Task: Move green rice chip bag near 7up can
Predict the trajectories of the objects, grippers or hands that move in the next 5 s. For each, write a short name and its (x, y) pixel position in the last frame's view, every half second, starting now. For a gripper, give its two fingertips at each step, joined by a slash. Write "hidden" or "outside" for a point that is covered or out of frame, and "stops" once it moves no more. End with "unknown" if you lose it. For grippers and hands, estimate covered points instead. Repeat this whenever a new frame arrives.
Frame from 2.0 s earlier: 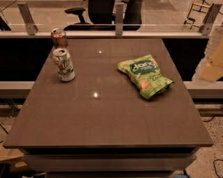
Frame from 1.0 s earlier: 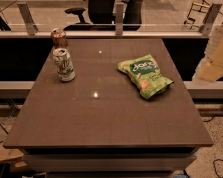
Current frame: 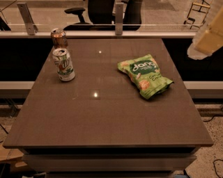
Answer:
robot gripper: (194, 56)/(222, 19) (192, 55)/(222, 19) (192, 55)/(222, 19) (191, 51)/(222, 15) (186, 37)/(222, 2) (181, 32)/(222, 1) (176, 27)/(222, 0) (147, 26)/(192, 0) (121, 33)/(162, 0) (124, 33)/(165, 0) (128, 33)/(167, 0)

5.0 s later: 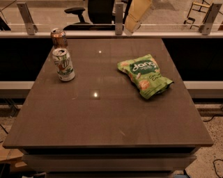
robot gripper: (128, 33)/(167, 0) (140, 43)/(182, 7) (149, 60)/(194, 26) (144, 57)/(188, 25) (140, 55)/(183, 24) (136, 61)/(175, 35) (133, 68)/(174, 47) (132, 76)/(173, 57) (131, 81)/(170, 65) (131, 84)/(166, 69) (136, 87)/(162, 73)

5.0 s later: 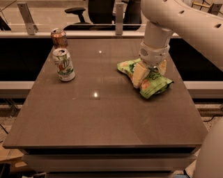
green rice chip bag: (145, 76) (145, 75) (145, 75) (145, 73) (144, 68) (139, 60) (133, 52) (125, 48) (117, 47) (108, 51) (101, 53)
robot gripper: (136, 87)/(162, 73) (138, 86)/(161, 74) (139, 86)/(159, 74) (140, 84)/(158, 73) (140, 80)/(158, 69) (136, 73)/(153, 61) (130, 65)/(147, 53) (122, 61)/(140, 49) (114, 59)/(131, 49) (102, 61)/(119, 53) (95, 63)/(112, 56)

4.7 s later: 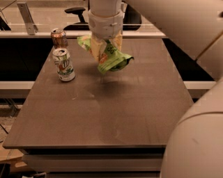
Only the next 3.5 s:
green rice chip bag: (105, 52) (100, 54) (94, 56) (96, 59) (97, 63) (97, 67) stops
robot gripper: (99, 62)/(116, 55) (93, 64)/(110, 57) (87, 66)/(104, 59) (88, 68)/(105, 61) (89, 72)/(106, 65) (90, 76)/(107, 68) stops

